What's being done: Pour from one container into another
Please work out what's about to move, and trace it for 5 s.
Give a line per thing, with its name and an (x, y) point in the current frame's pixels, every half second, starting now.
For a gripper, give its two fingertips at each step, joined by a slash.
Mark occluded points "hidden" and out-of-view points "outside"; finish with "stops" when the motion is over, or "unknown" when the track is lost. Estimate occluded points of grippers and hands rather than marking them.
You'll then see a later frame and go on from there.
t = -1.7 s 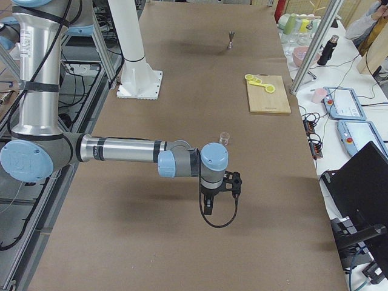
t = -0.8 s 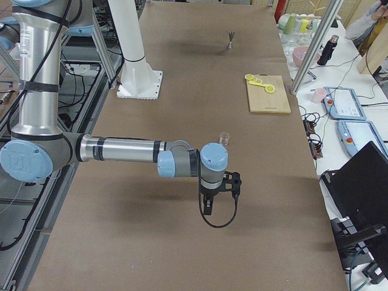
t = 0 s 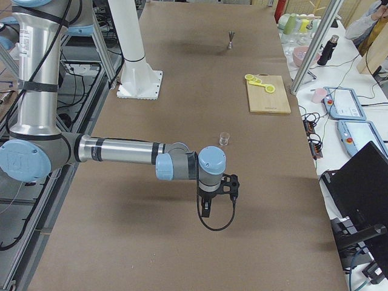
robot's left gripper: outside/(219, 2) outside/(219, 2) outside/(220, 3) (219, 1)/(222, 6) (222, 5)/(226, 10) (226, 7)/(230, 12) (225, 7)/(230, 11) (222, 11)/(227, 16) (218, 14)/(222, 20) (214, 17)/(218, 23) (210, 23)/(213, 30)
robot's right gripper: (206, 192)/(205, 213) (206, 193)/(205, 214) (206, 195)/(206, 217) (208, 195)/(209, 217) (212, 188)/(214, 209) (211, 178)/(216, 198) (213, 171)/(220, 190) (221, 159)/(230, 177) (230, 147)/(240, 163) (232, 132)/(240, 148) (228, 121)/(237, 135)

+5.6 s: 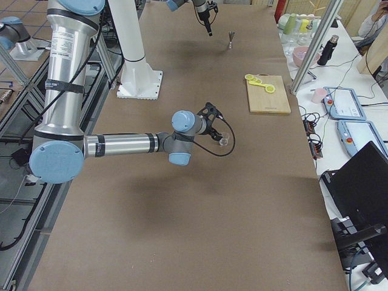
robot's left gripper: (209, 30)/(211, 36) (207, 36)/(209, 42) (210, 31)/(213, 38) (215, 27)/(218, 34) (219, 29)/(222, 35) (220, 30)/(223, 36) (221, 33)/(224, 39) (221, 37)/(224, 43) (222, 38)/(226, 44) (225, 37)/(229, 42) (226, 37)/(231, 43)
robot's right gripper: (208, 123)/(220, 135) (205, 131)/(218, 141) (209, 136)/(224, 144) (209, 140)/(224, 147) (211, 140)/(227, 146) (216, 141)/(231, 146) (217, 140)/(233, 145) stops

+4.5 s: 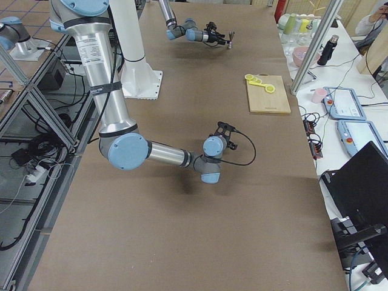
robot's left gripper: (225, 37)/(229, 42) (226, 37)/(231, 43) (228, 37)/(233, 43) (230, 38)/(234, 43) (232, 37)/(235, 42) (232, 37)/(236, 41) (233, 38)/(236, 42) stops
robot's right gripper: (218, 138)/(233, 144) (217, 137)/(232, 144) (217, 138)/(231, 144) (217, 138)/(231, 144) (218, 138)/(231, 143) (219, 138)/(230, 142) (220, 139)/(229, 143) (220, 139)/(228, 142) (221, 138)/(229, 141) (224, 134)/(232, 137) (227, 126)/(235, 129)

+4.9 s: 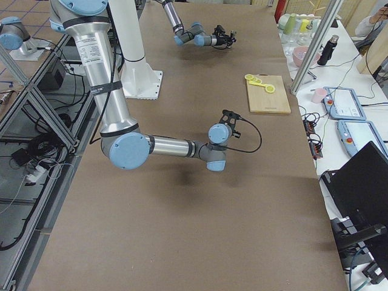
metal jigger: (232, 39) (237, 33) (241, 30) (244, 32) (247, 34) (246, 37) (244, 42) (239, 50) hidden hidden hidden
robot's left gripper: (235, 39)/(236, 40) (240, 34)/(241, 35) (245, 29)/(246, 30) (251, 29)/(252, 30) (252, 34)/(253, 36) (251, 39)/(251, 40) (249, 45)/(249, 47) (243, 55)/(242, 57) (238, 61)/(236, 62) (234, 64)/(232, 65) (232, 64)/(230, 65)
robot's right gripper: (226, 128)/(234, 131) (232, 118)/(240, 121) (238, 105)/(246, 109) (240, 104)/(248, 107) (238, 101)/(246, 104) (236, 96)/(244, 99) (231, 86)/(240, 89) (229, 79)/(238, 82) (224, 71)/(233, 73) (220, 70)/(229, 71) (223, 74)/(232, 74)

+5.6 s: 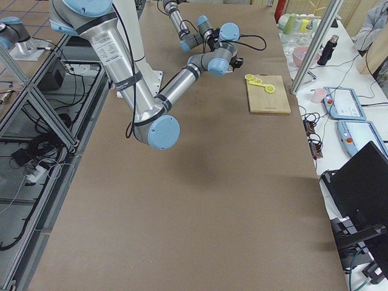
small clear glass cup: (229, 68) (229, 70) (229, 72) (228, 71) (225, 67) (221, 64) (218, 62) (214, 61) (212, 63) stops
robot's left gripper: (229, 65)/(226, 66) (225, 70)/(223, 71) (222, 72)/(220, 73) (217, 71)/(214, 72) (211, 72)/(209, 73) stops
robot's right gripper: (224, 70)/(233, 70) (224, 72)/(233, 72) (225, 74)/(233, 75) (225, 74)/(233, 75) (222, 69)/(231, 70) (217, 68)/(225, 67) (211, 66)/(219, 65) (209, 66)/(218, 65) (208, 68)/(216, 67) stops

